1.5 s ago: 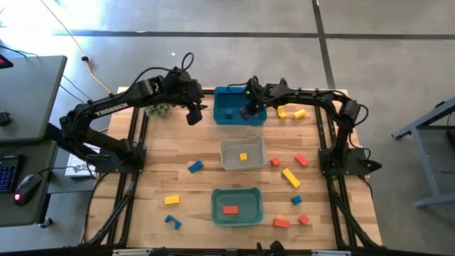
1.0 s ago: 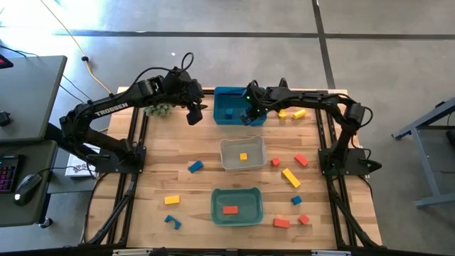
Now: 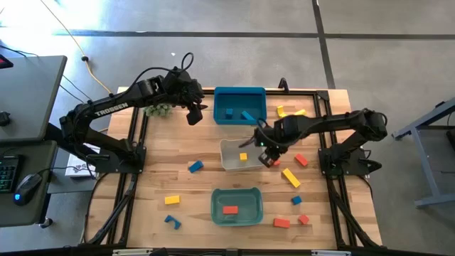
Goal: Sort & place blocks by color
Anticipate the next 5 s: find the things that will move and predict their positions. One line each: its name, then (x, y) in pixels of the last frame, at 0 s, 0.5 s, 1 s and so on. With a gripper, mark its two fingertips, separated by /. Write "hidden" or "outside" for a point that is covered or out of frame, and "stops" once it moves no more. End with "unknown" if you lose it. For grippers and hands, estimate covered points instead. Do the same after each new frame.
long yellow block: (291, 178) (291, 178) (291, 178) (291, 178) (291, 178) hidden hidden hidden hidden hidden (239, 128)
robot's right gripper: (272, 155)/(276, 151) (287, 167)/(291, 163) (295, 171)/(299, 166) (300, 171)/(304, 167) (293, 175)/(299, 170) (289, 183)/(296, 177) (291, 186)/(296, 181) (290, 185)/(293, 182) (281, 172)/(285, 169) (258, 142)/(261, 140) (237, 131)/(240, 128)

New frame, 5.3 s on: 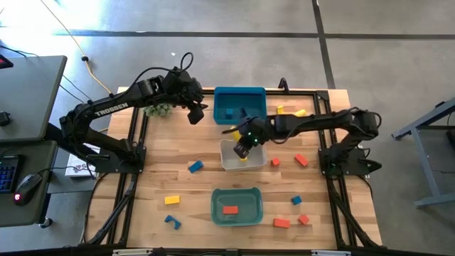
long yellow block: (238, 135) (242, 150) stops
robot's left gripper: (204, 98)/(207, 106) (204, 99)/(207, 106) (203, 99)/(206, 107) (202, 100)/(205, 108) (196, 115)/(200, 122) (197, 138)/(200, 145) (194, 146)/(199, 152) (194, 156)/(198, 162) (195, 161)/(199, 168) (195, 163)/(198, 169) (202, 158)/(203, 161)
robot's right gripper: (238, 144)/(240, 141) (244, 157)/(246, 154) (244, 159)/(249, 153) (244, 160)/(250, 154) (247, 148)/(252, 141) (251, 141)/(256, 133) stops

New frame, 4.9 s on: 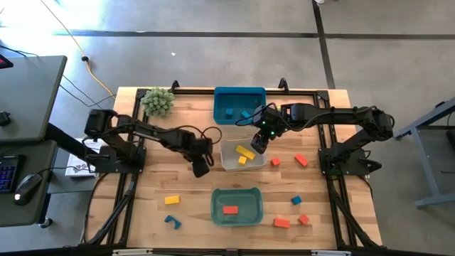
blue rectangular block: hidden (217, 112) (219, 108) (221, 104) (221, 105) (220, 108) stops
robot's left gripper: (201, 160)/(202, 163) (214, 125)/(215, 129) (216, 98)/(218, 102) (221, 103)/(222, 106) (222, 102)/(224, 106) (221, 103)/(224, 107) (220, 101)/(224, 107) (223, 93)/(228, 100) (223, 87)/(228, 94) (218, 89)/(222, 96) (210, 90)/(214, 98)
robot's right gripper: (253, 142)/(258, 134) (253, 140)/(259, 134) (253, 137)/(261, 133) (258, 126)/(267, 123) (270, 111)/(279, 109) (281, 110)/(290, 108) (278, 110)/(286, 108) (279, 116)/(286, 114) (280, 119)/(285, 117) (278, 119)/(282, 118) (276, 115)/(281, 113)

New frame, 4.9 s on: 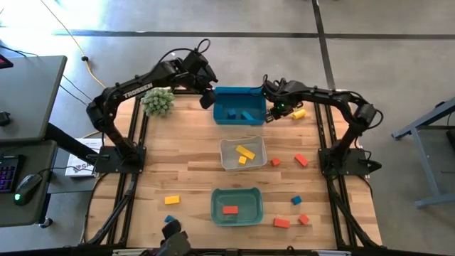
yellow arch block: (280, 110) (268, 125) (256, 139) (246, 154) (246, 158) stops
robot's left gripper: (212, 89)/(216, 97) (205, 102)/(208, 110) (200, 116)/(203, 125) (195, 126)/(199, 135) (189, 141)/(193, 149) (182, 162)/(184, 172) (172, 186)/(169, 198) (177, 202)/(173, 213) (177, 214)/(171, 225) (177, 215)/(173, 224) (177, 216)/(176, 217)
robot's right gripper: (277, 117)/(281, 115) (265, 123)/(269, 121) (257, 140)/(260, 137) (252, 156)/(255, 153) stops

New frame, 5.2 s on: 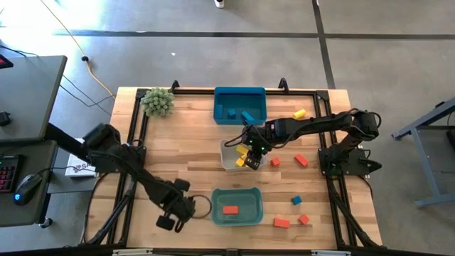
blue arch block: hidden hidden (210, 135) (213, 121) (217, 104) (218, 103) (219, 102) (220, 101) stops
robot's left gripper: (178, 208)/(178, 208) (193, 173)/(193, 173) (204, 140)/(204, 140) (210, 116)/(210, 116) (215, 104)/(215, 104) (217, 102)/(217, 102) stops
robot's right gripper: (249, 158)/(252, 151) (248, 156)/(252, 150) (241, 143)/(245, 138) (229, 123)/(234, 120) (225, 101)/(229, 100) (226, 95)/(231, 94) (223, 95)/(229, 94) (219, 103)/(225, 103) (219, 101)/(224, 101) stops

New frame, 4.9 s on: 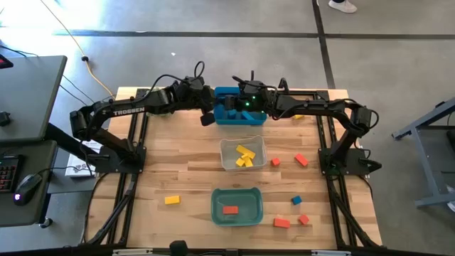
blue arch block: (221, 101) (235, 99) (245, 100) (252, 104) stops
robot's right gripper: (220, 100)/(223, 100) (233, 96)/(236, 96) (248, 101)/(252, 100) (245, 108)/(251, 106) (253, 104)/(263, 102) (275, 110)/(286, 108) (290, 109)/(300, 105) (291, 111)/(299, 105) (297, 117)/(301, 109) (300, 119)/(302, 110) (299, 122)/(300, 116)

